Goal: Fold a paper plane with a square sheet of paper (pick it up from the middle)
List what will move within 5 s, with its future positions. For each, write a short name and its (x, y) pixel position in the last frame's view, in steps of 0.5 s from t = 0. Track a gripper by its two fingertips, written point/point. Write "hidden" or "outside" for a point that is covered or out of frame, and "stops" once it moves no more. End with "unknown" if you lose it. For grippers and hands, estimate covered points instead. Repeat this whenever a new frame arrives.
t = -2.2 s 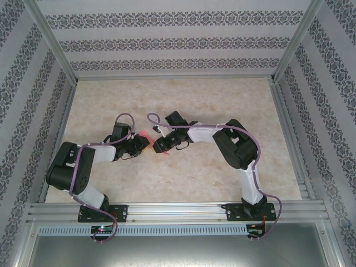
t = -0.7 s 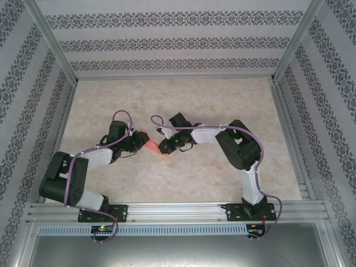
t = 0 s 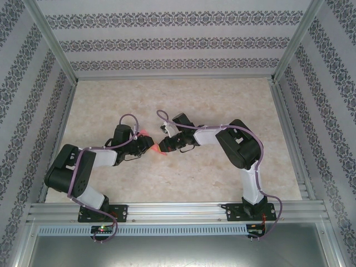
robot's right gripper: (159, 150)/(159, 150) (160, 152)/(160, 152) (160, 152)/(160, 152) (160, 151)/(162, 151) (164, 154)/(164, 154) (160, 145)/(161, 145) (157, 149)/(157, 149) (159, 153)/(159, 153) (161, 155)/(161, 154) (167, 157)/(167, 157) (166, 154)/(166, 154)

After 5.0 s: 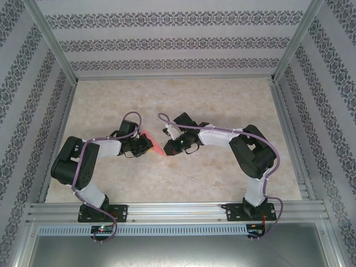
robot's left gripper: (152, 147)/(152, 147) (152, 147)/(153, 146) (149, 139)/(150, 138) (145, 141)/(146, 141) (137, 139)/(138, 138) (126, 135)/(127, 134) (143, 138)/(144, 137) (148, 144)/(149, 143) stops
robot's right gripper: (165, 154)/(165, 154) (160, 153)/(160, 153) (161, 152)/(161, 152) (161, 152)/(161, 152) (161, 153)/(161, 153) (162, 153)/(162, 153) (162, 153)/(162, 153) (160, 151)/(160, 151) (154, 147)/(155, 147) (156, 150)/(157, 150) (166, 159)/(166, 159)

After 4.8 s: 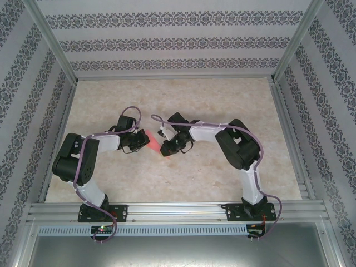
pink paper plane: (151, 142) (150, 142) (150, 142) (150, 142) (150, 143) (153, 141) (168, 132) (175, 140) (172, 140) stops
robot's left gripper: (148, 142)/(149, 142) (147, 142)/(149, 141) (139, 138)/(153, 133) (143, 141)/(153, 138) (142, 144)/(147, 142) (143, 140)/(143, 140) (166, 128)/(166, 127) (164, 140)/(165, 140) (160, 141)/(161, 141) stops
robot's right gripper: (162, 155)/(162, 155) (174, 158)/(176, 157) (182, 136)/(194, 134) (185, 135)/(197, 133) (184, 135)/(196, 134) (185, 135)/(197, 134) (196, 126)/(207, 128) (181, 139)/(190, 139) (173, 142)/(181, 141) (171, 146)/(179, 145) (171, 148)/(178, 148)

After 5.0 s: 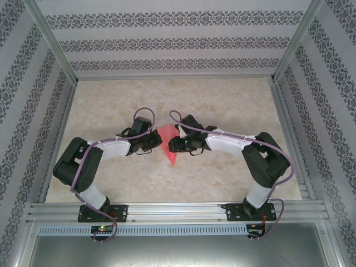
pink paper plane: (170, 141) (170, 141) (169, 141) (169, 141) (169, 141) (169, 142) (169, 142) (174, 140) (180, 137) (181, 130) (181, 111)
robot's left gripper: (160, 141)/(161, 141) (160, 141)/(161, 141) (160, 141)/(161, 141) (160, 141)/(161, 141) (161, 141)/(161, 141) (161, 141)/(161, 141) (161, 141)/(161, 141) (146, 140)/(159, 134) (134, 144)/(151, 135) stops
robot's right gripper: (171, 148)/(178, 148) (171, 153)/(177, 152) (171, 154)/(178, 154) (169, 156)/(176, 156) (167, 152)/(174, 151) (167, 151)/(175, 150) (170, 151)/(175, 151) (177, 149)/(179, 149) (182, 146)/(184, 145) (187, 136)/(187, 136) (184, 118)/(185, 118)

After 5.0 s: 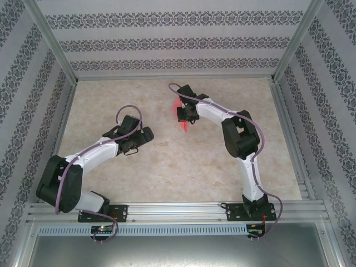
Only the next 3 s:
robot's left gripper: (132, 144)/(149, 136) (133, 144)/(150, 136) (128, 138)/(146, 130) (105, 123)/(123, 114) (88, 136)/(108, 129) (101, 131)/(120, 130) (106, 126)/(125, 126)
robot's right gripper: (184, 118)/(185, 118) (184, 121)/(186, 121) (183, 119)/(189, 119) (193, 102)/(210, 103) (243, 119)/(263, 124) (235, 122)/(255, 124) (231, 121)/(250, 121)

